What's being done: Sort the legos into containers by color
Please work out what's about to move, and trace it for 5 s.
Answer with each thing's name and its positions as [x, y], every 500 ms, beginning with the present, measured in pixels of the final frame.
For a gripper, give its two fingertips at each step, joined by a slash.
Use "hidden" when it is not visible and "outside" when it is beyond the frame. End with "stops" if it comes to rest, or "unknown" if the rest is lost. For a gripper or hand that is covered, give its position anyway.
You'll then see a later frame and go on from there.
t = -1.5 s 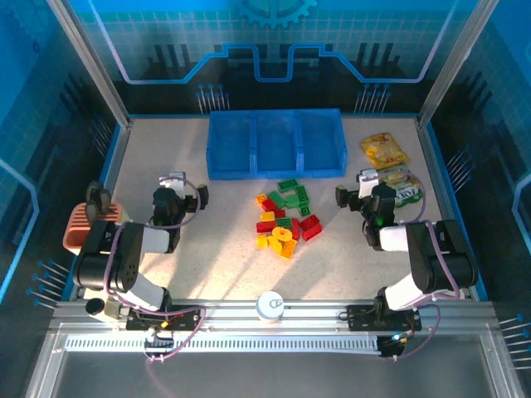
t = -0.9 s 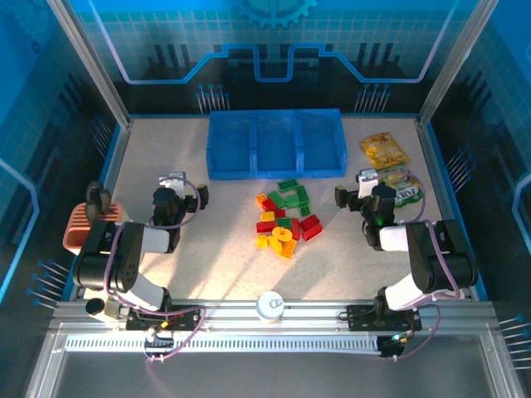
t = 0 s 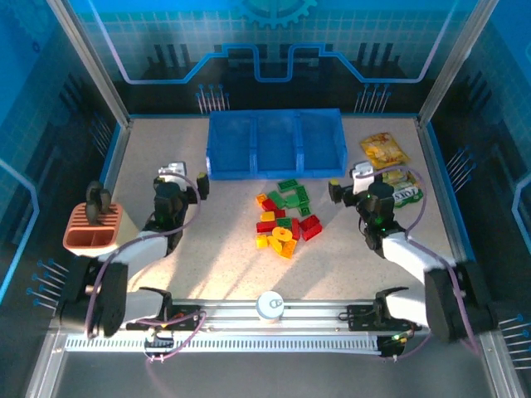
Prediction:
small yellow square brick: [261, 241] hidden hidden hidden hidden hidden hidden hidden hidden [239, 157] [240, 157]
robot's left gripper: [169, 176]/[199, 174] [210, 178]/[240, 179] [248, 230]/[268, 237] [246, 240]/[264, 243] [250, 243]/[267, 245] [256, 240]/[269, 242] [255, 236]/[264, 237] [232, 174]/[241, 172] [226, 146]/[235, 144] [225, 147]/[240, 144] [238, 190]/[257, 190]
robot's right gripper: [336, 179]/[365, 172] [333, 172]/[359, 175] [314, 195]/[340, 195] [312, 200]/[336, 199] [311, 201]/[336, 200] [312, 203]/[336, 202] [312, 203]/[337, 203] [311, 206]/[335, 205] [306, 215]/[328, 214] [304, 220]/[325, 218] [295, 223]/[315, 219]

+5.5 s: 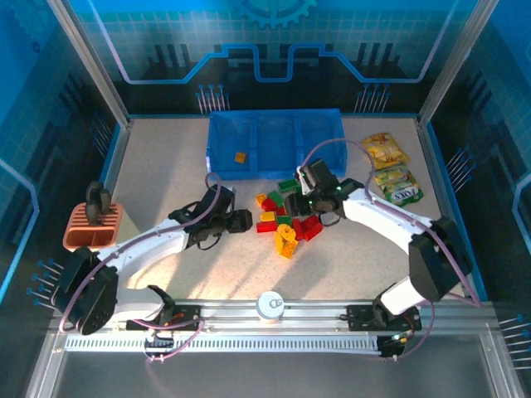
green square brick: hidden hidden hidden [292, 201] hidden hidden hidden hidden [273, 161] stops
robot's left gripper: [230, 221]/[248, 220] [226, 226]/[244, 224] [220, 225]/[238, 224] [218, 226]/[236, 224] [212, 224]/[231, 222] [205, 222]/[223, 220] [203, 224]/[222, 222] [219, 227]/[239, 226] [256, 220]/[276, 223] [258, 222]/[275, 228] [254, 228]/[267, 233]
robot's right gripper: [290, 208]/[307, 204] [287, 202]/[303, 198] [285, 202]/[300, 198] [287, 201]/[297, 198] [283, 191]/[294, 187] [274, 149]/[285, 148] [267, 160]/[285, 157] [274, 168]/[296, 163] [304, 208]/[326, 205] [311, 210]/[331, 209] [311, 209]/[331, 209]

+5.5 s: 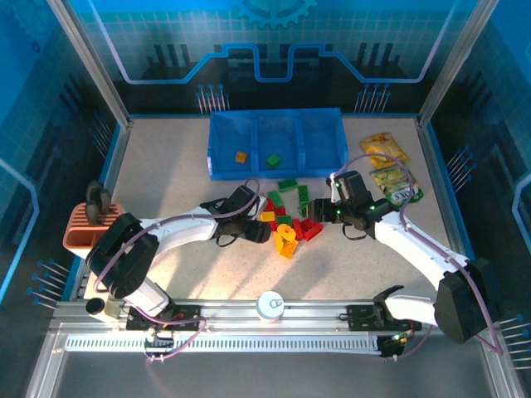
red rectangular brick: [312, 231] [310, 234] [309, 236] [310, 236] [309, 238] [310, 230] [313, 216] [318, 191] [324, 161] hidden [326, 163]
robot's left gripper: [252, 229]/[266, 234] [252, 223]/[267, 228] [241, 220]/[257, 224] [233, 218]/[249, 221] [230, 220]/[246, 224] [225, 223]/[241, 226] [225, 223]/[241, 226] [227, 224]/[243, 226] [225, 228]/[243, 230] [237, 225]/[257, 227] [252, 221]/[271, 223]
robot's right gripper: [312, 210]/[332, 209] [312, 223]/[332, 223] [310, 226]/[320, 228] [308, 219]/[324, 221] [308, 232]/[325, 238] [306, 234]/[316, 239] [312, 230]/[319, 233] [327, 138]/[334, 142] [313, 140]/[333, 144] [303, 162]/[325, 164] [305, 210]/[325, 212]

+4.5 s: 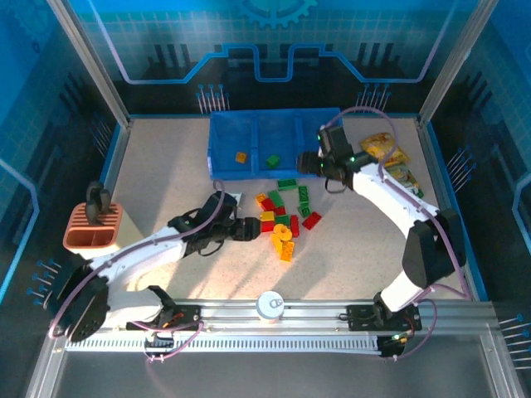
yellow curved brick: [276, 242] [276, 242] [277, 244] [278, 245] [278, 245] hidden hidden hidden hidden [234, 167] hidden
robot's left gripper: [237, 225]/[257, 227] [252, 222]/[271, 223] [261, 227]/[277, 230] [259, 232]/[273, 235] [261, 238]/[279, 241] [267, 246]/[282, 247] [268, 244]/[277, 245] [267, 229]/[272, 230] [237, 159]/[241, 157] [227, 152]/[246, 147] [220, 176]/[239, 172]
robot's right gripper: [303, 164]/[324, 166] [305, 210]/[325, 212] [305, 213]/[324, 215] [304, 215]/[323, 218] [306, 217]/[324, 220] [308, 218]/[326, 221] [311, 217]/[329, 221] [311, 217]/[329, 221] [303, 222]/[320, 225] [285, 242]/[304, 243] [274, 249]/[291, 250]

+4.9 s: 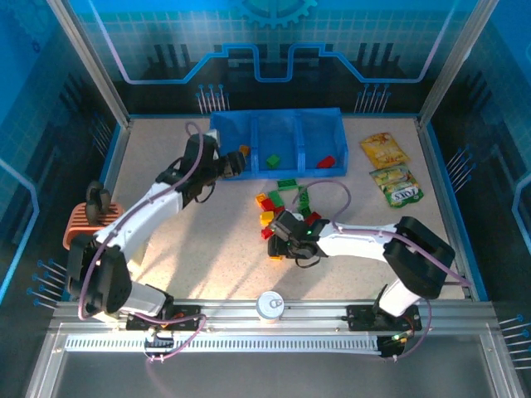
long yellow brick: [277, 250] hidden hidden hidden [226, 161] stops
robot's left gripper: [220, 164]/[239, 160] [213, 203]/[231, 199] [217, 228]/[235, 225] [213, 238]/[232, 235] [231, 228]/[252, 229] [275, 223]/[294, 227] [278, 227]/[298, 230] [274, 232]/[292, 235] [269, 242]/[288, 247] [275, 239]/[296, 245] [278, 239]/[294, 244]
robot's right gripper: [275, 248]/[294, 249] [278, 250]/[284, 250] [232, 160]/[239, 160] [229, 161]/[241, 158] [235, 145]/[257, 139] [309, 187]/[331, 185] [325, 197]/[347, 198] [328, 199]/[350, 201] [328, 199]/[349, 202] stops

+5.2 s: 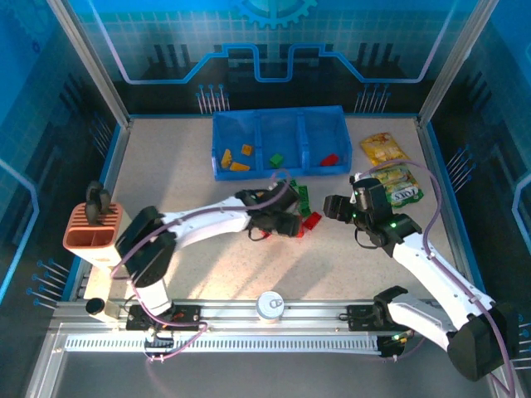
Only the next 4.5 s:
small yellow square brick: [246, 150] [246, 150] hidden [249, 137] stops
red rectangular brick: [299, 226] [299, 226] [299, 226] [296, 224] [294, 213] hidden [318, 150] [318, 148] hidden hidden
red rectangular brick: [270, 229] [270, 229] [270, 229] [268, 230] [266, 231] [266, 231] hidden hidden [329, 133] [323, 134]
robot's left gripper: [275, 225]/[292, 228] [227, 146]/[243, 142] [221, 148]/[247, 142] [228, 194]/[253, 194] [234, 223]/[258, 226] [241, 222]/[265, 226] [250, 224]/[271, 231] [261, 232]/[268, 235] [309, 159]/[314, 161] [314, 146]/[319, 147]
robot's right gripper: [329, 202]/[350, 205] [320, 212]/[341, 214] [293, 226]/[309, 223] [292, 226]/[299, 225] [293, 200]/[298, 199] [322, 137]/[327, 138] [318, 142]/[334, 143] [328, 190]/[344, 192] [328, 212]/[344, 215] [331, 217]/[348, 220]

